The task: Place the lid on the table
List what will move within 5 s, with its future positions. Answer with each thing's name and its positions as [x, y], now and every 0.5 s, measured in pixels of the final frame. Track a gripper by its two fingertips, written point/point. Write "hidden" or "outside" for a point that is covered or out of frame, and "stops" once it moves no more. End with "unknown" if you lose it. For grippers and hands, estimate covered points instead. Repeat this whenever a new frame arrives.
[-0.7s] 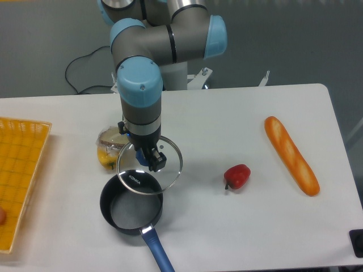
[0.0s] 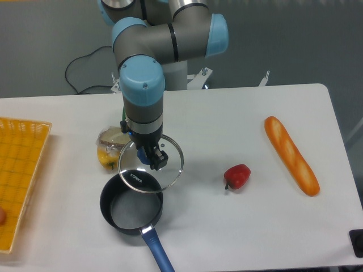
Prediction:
round glass lid with blue knob: [151, 164] [152, 160] [154, 156] [157, 152] [167, 153] [178, 153] [180, 156] [182, 160] [183, 163] stops
gripper: [153, 166]/[141, 149] [153, 164]/[141, 148] [152, 158]/[142, 141] [160, 155]/[152, 137] [178, 153]/[170, 136] [178, 157]/[172, 139] [182, 163]/[175, 145] [185, 166]/[179, 149] [184, 168]/[177, 150] stops

